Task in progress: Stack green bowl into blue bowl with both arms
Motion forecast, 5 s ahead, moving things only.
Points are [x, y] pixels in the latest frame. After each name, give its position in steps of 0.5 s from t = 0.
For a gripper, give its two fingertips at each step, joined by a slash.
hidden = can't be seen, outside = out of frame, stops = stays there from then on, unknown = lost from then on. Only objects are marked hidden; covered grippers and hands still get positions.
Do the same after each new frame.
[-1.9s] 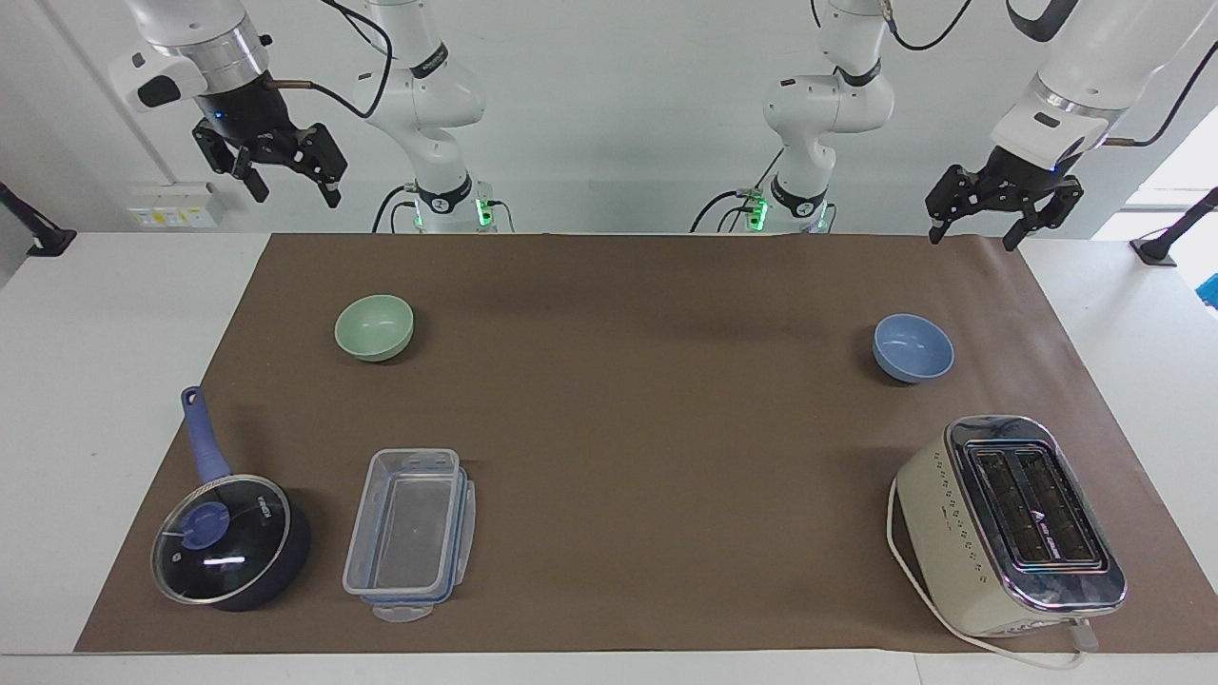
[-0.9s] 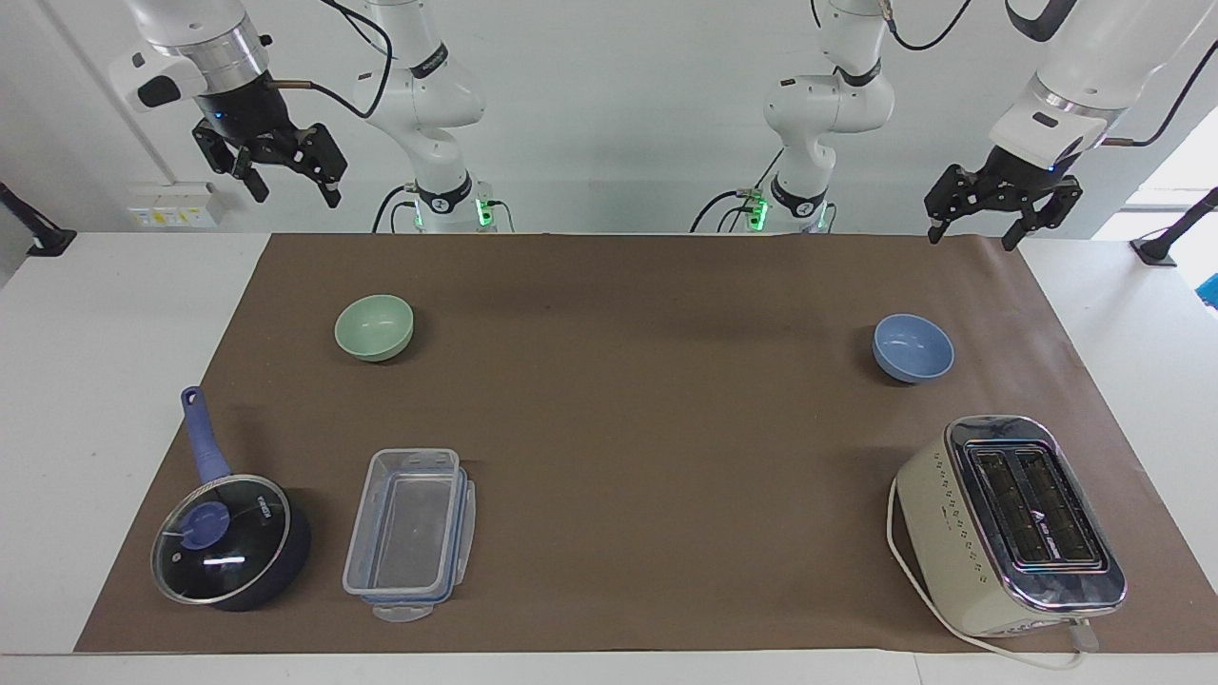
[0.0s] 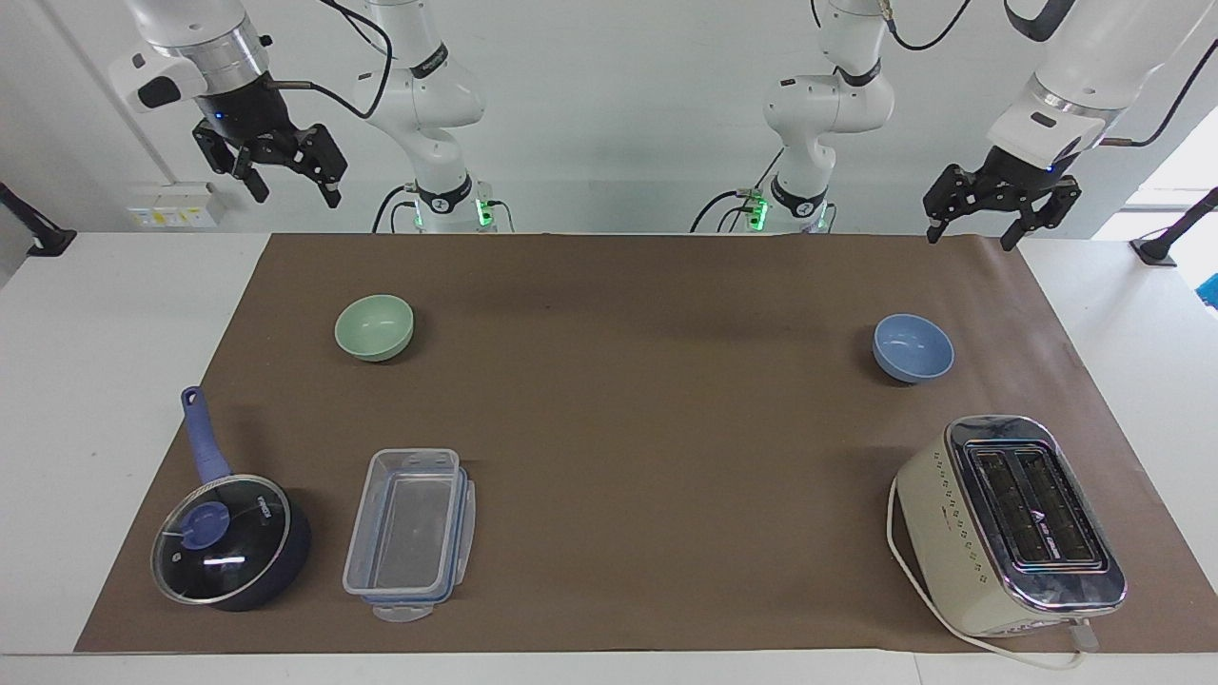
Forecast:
robot's left gripper: [936, 239]/[1005, 245] [936, 239]/[1005, 245] [936, 239]/[1005, 245] [935, 239]/[1004, 245] [935, 239]/[1004, 245] [935, 239]/[1004, 245] [942, 253]/[1009, 258] [978, 287]/[1039, 298] [967, 314]/[1020, 330] [958, 343]/[1006, 362] [932, 356]/[976, 374]

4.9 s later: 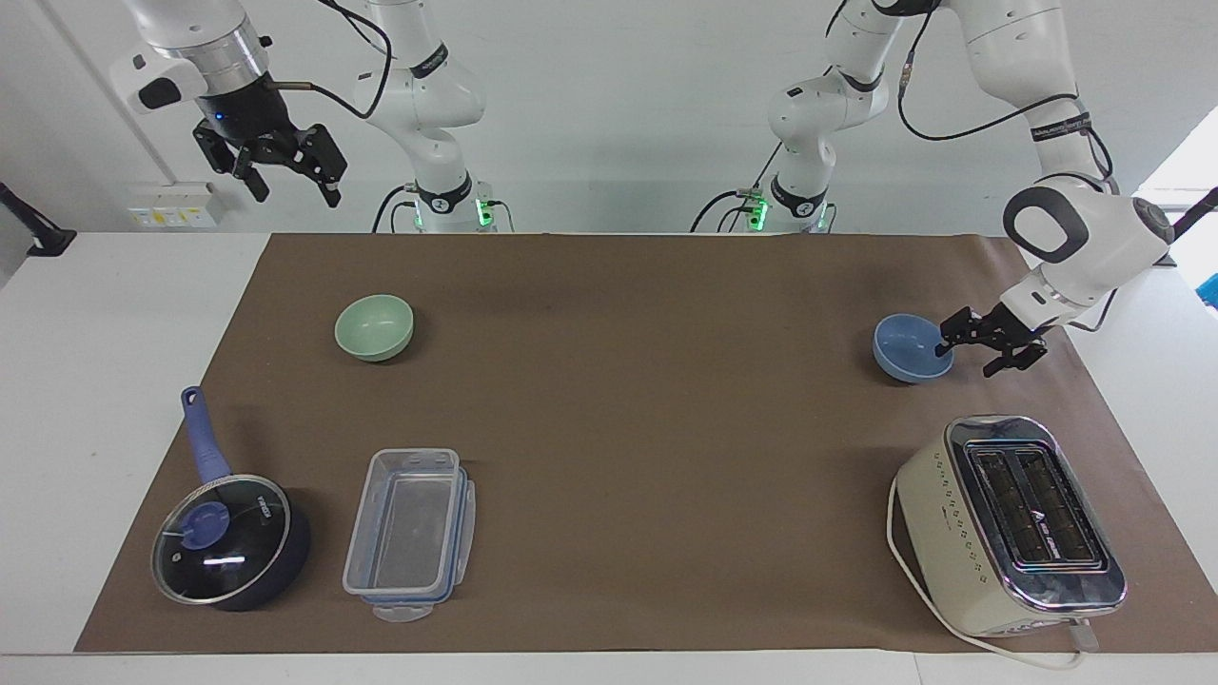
blue bowl: [913, 348] [913, 348] [909, 337] [863, 332] [759, 329] [667, 322] [645, 330] [640, 338] stops
robot's left gripper: [941, 356]/[987, 374] [935, 361]/[957, 370] [942, 360]/[944, 361] [903, 345]/[905, 345] [779, 346]/[782, 346] [697, 330]/[699, 330] [675, 340]/[677, 340] [668, 348]/[671, 348] [658, 344]/[688, 348] [715, 320]/[768, 330] [819, 277]/[881, 289]
robot's right gripper: [266, 197]/[333, 202] [266, 197]/[333, 202] [266, 195]/[333, 201] [266, 196]/[333, 201] [267, 196]/[334, 202] [267, 196]/[333, 201] [267, 196]/[334, 201] [267, 197]/[333, 203] [262, 224]/[325, 228] [286, 298]/[343, 292] [317, 329]/[368, 319]

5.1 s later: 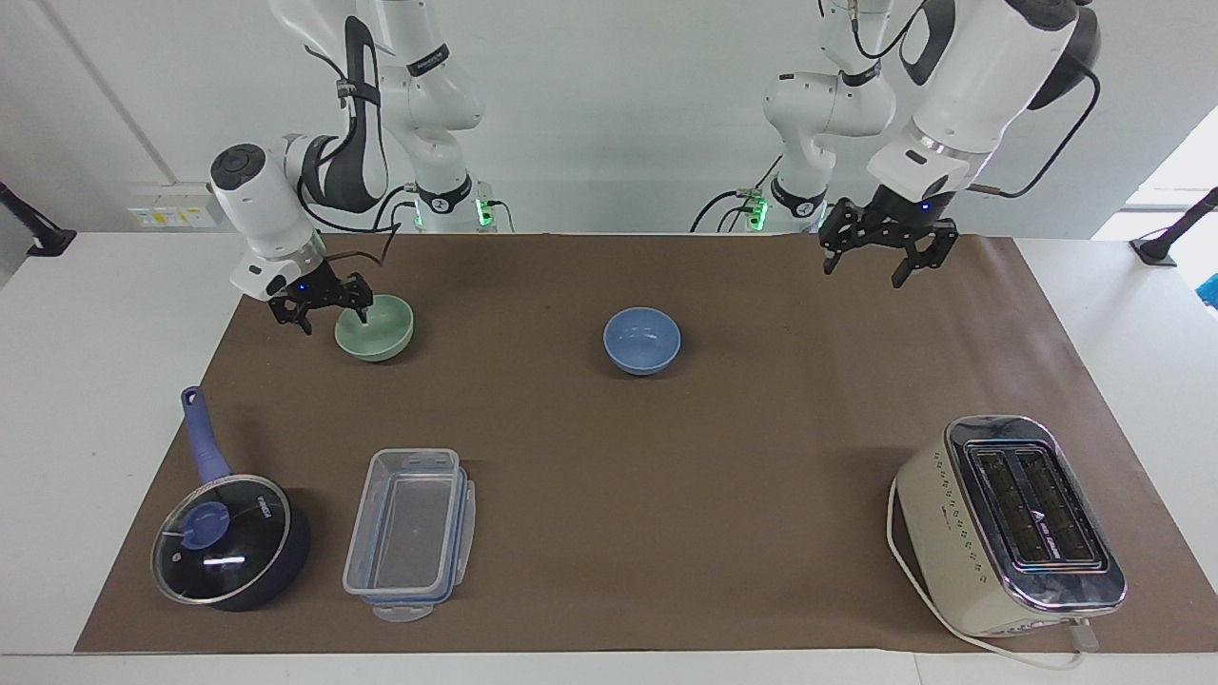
green bowl: [375, 327] [375, 327] [373, 325] [367, 306] [403, 287] [490, 282] [575, 278] [627, 288] [641, 302] [641, 311] [641, 318]
robot's left gripper: [830, 272]/[893, 284] [893, 246]/[964, 256] [910, 251]/[982, 260] stops
robot's right gripper: [313, 331]/[364, 320] [314, 330]/[360, 321] [337, 329]/[345, 327] [330, 314]/[332, 314] [358, 295]/[361, 295] [448, 285]/[451, 285] [542, 275]/[545, 274] [584, 292]/[586, 292] [602, 309]/[604, 309] [602, 318]/[605, 318] [609, 325]/[612, 325]

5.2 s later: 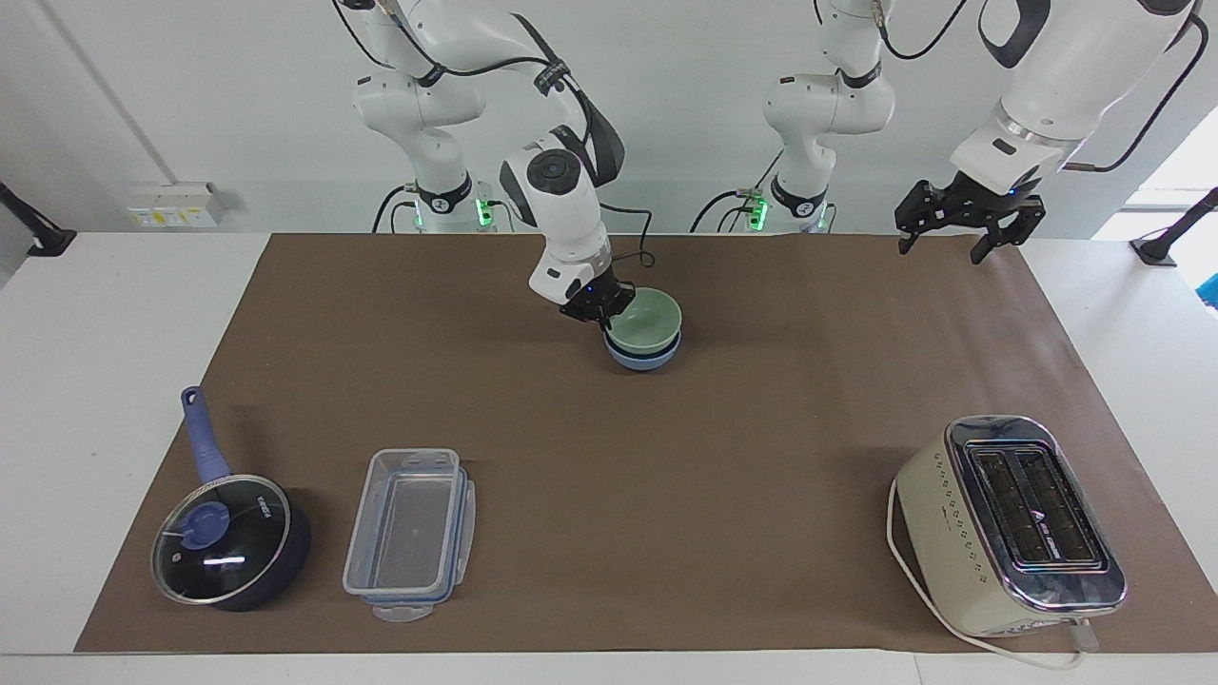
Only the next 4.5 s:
robot's right gripper: [604, 329]/[607, 328] [601, 334]/[603, 334] [598, 332]/[616, 329] [525, 318]/[580, 314] [441, 270]/[503, 275] [390, 232]/[455, 241] [280, 196]/[338, 215] [256, 206]/[317, 219] [264, 212]/[326, 224] [283, 216]/[345, 227]

